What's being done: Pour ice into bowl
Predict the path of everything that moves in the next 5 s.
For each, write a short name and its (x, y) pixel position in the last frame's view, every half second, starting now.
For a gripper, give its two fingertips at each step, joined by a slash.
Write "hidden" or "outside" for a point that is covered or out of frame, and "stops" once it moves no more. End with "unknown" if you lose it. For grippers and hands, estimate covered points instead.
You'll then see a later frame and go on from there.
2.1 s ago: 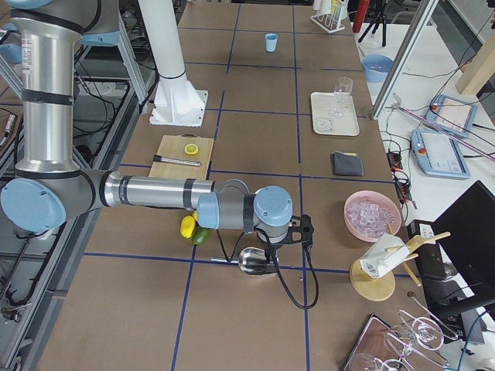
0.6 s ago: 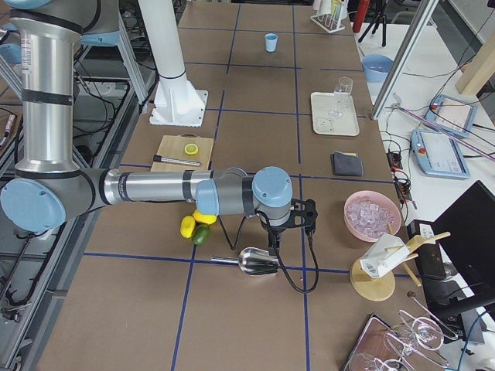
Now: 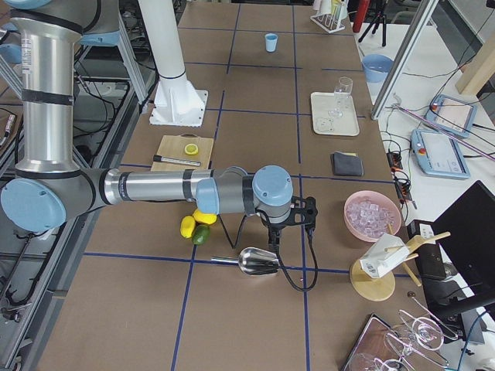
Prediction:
pale green bowl: hidden hidden hidden hidden (269, 205) (269, 205) (270, 200) (271, 188) (272, 176) (278, 150) (285, 117)
robot's left gripper: (289, 1)/(287, 5) outside/(282, 3) (275, 11)/(272, 16) (270, 18)/(267, 24) (268, 18)/(267, 25) (268, 20)/(267, 27) (269, 20)/(267, 27) (269, 20)/(267, 27) (268, 21)/(266, 29) (265, 27)/(264, 35) (265, 33)/(264, 41)
robot's right gripper: (277, 216)/(276, 244) (277, 215)/(275, 243) (277, 215)/(274, 243) (275, 216)/(272, 244) (275, 206)/(271, 230) (273, 204)/(269, 226) (268, 206)/(264, 227) (266, 213)/(264, 220) (264, 197)/(264, 198) (276, 160)/(275, 160) (277, 129)/(276, 129)

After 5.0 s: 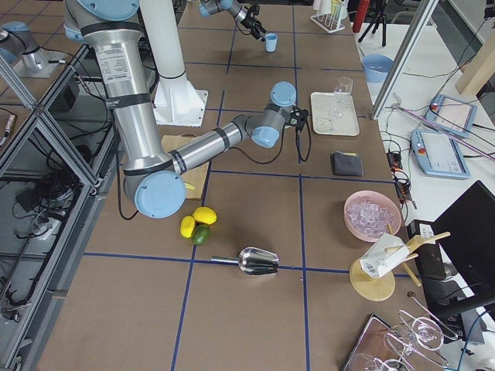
pale green bowl: (285, 117) (276, 98) (268, 84) stops
robot's left gripper: (265, 33)/(264, 41) (269, 38)/(268, 46) (271, 41)/(271, 49) (273, 40)/(273, 48) (276, 41)/(276, 46) (280, 35)/(279, 41) (280, 36)/(279, 41) (280, 37)/(277, 43) (282, 37)/(280, 44) (276, 42)/(274, 52) (275, 43)/(272, 54)
robot's right gripper: (277, 129)/(276, 129) (270, 100)/(269, 101) (261, 92)/(261, 93) (259, 90)/(258, 91) (256, 90)/(255, 91) (259, 90)/(259, 90) (265, 82)/(262, 89) (272, 81)/(266, 96) (269, 97)/(265, 114) (266, 105)/(263, 121) (266, 107)/(263, 123)

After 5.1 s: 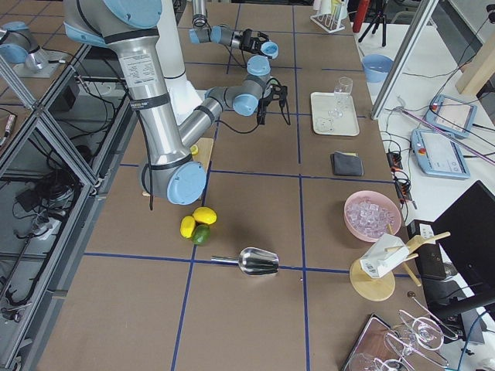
light blue cup: (270, 49) (271, 52) (272, 53) (273, 50) (273, 49) (273, 48) (273, 47) (272, 45) (270, 43) (270, 41) (271, 37)
robot's left gripper: (275, 46)/(272, 57) (276, 49)/(273, 61) (277, 48)/(274, 58) (277, 45)/(275, 54) (277, 45)/(275, 53) (277, 45)/(275, 53) (277, 44)/(275, 52) (277, 42)/(275, 50) (275, 39)/(271, 47) stops
robot's right gripper: (265, 107)/(262, 123) (265, 107)/(262, 123) (266, 106)/(263, 123) (266, 107)/(263, 123) (266, 106)/(263, 123) (266, 106)/(263, 122) (266, 105)/(263, 122) (266, 105)/(263, 121) (266, 103)/(263, 120) (265, 98)/(261, 115) (262, 93)/(258, 109)

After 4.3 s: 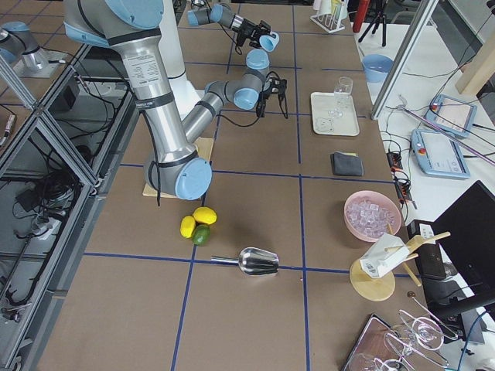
light blue cup: (269, 42) (270, 39) (272, 36) (273, 36) (278, 34) (283, 31) (282, 30) (282, 29) (281, 28) (278, 31) (275, 35)
robot's left gripper: (276, 38)/(270, 47) (275, 36)/(269, 47) (278, 33)/(273, 44) (277, 35)/(273, 45) (282, 31)/(280, 40) (284, 29)/(284, 37) (281, 29)/(281, 35) (280, 31)/(280, 35) (282, 27)/(283, 32) (281, 28)/(282, 33) (277, 34)/(278, 39)
robot's right gripper: (266, 100)/(262, 116) (263, 94)/(260, 111) (260, 91)/(256, 107) (258, 90)/(254, 106) (259, 87)/(255, 102) (266, 81)/(262, 95) (265, 84)/(261, 97) (262, 89)/(260, 96) (263, 89)/(263, 90) (268, 83)/(268, 83) (270, 93)/(270, 94)

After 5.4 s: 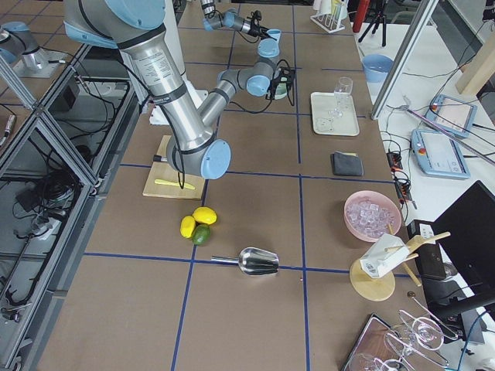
pale green bowl: (275, 88) (273, 95) (271, 101) (269, 108) (267, 120) (264, 149) (261, 177) (259, 197) (259, 202) stops
robot's left gripper: (275, 36)/(276, 41) (275, 37)/(275, 42) (273, 36)/(274, 43) (273, 34)/(274, 42) (275, 29)/(275, 37) (283, 16)/(283, 25) (292, 4)/(290, 15) (294, 2)/(291, 13) (293, 3)/(289, 15) outside/(289, 8) outside/(283, 4)
robot's right gripper: (273, 98)/(272, 99) (273, 101)/(273, 101) (272, 105)/(272, 106) (267, 118)/(267, 119) (265, 131)/(265, 131) (264, 161)/(263, 162) (260, 190)/(260, 191) (259, 210)/(259, 211) (263, 214)/(263, 226) (267, 223)/(270, 245) (265, 226)/(269, 252)

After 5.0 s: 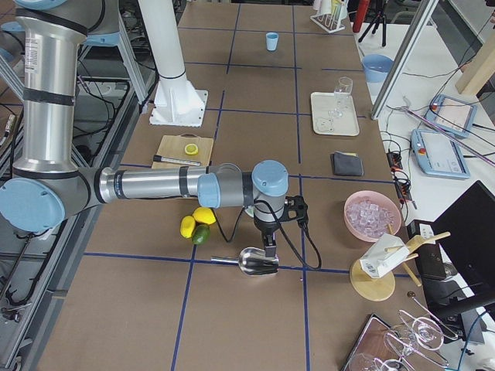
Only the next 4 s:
robot's left gripper: outside/(283, 4) outside/(274, 3) outside outside outside outside stops
robot's right gripper: (265, 226)/(269, 252) (261, 231)/(262, 258) (261, 232)/(261, 260) (259, 234)/(260, 262) (259, 236)/(259, 264) (258, 238)/(257, 266) stops

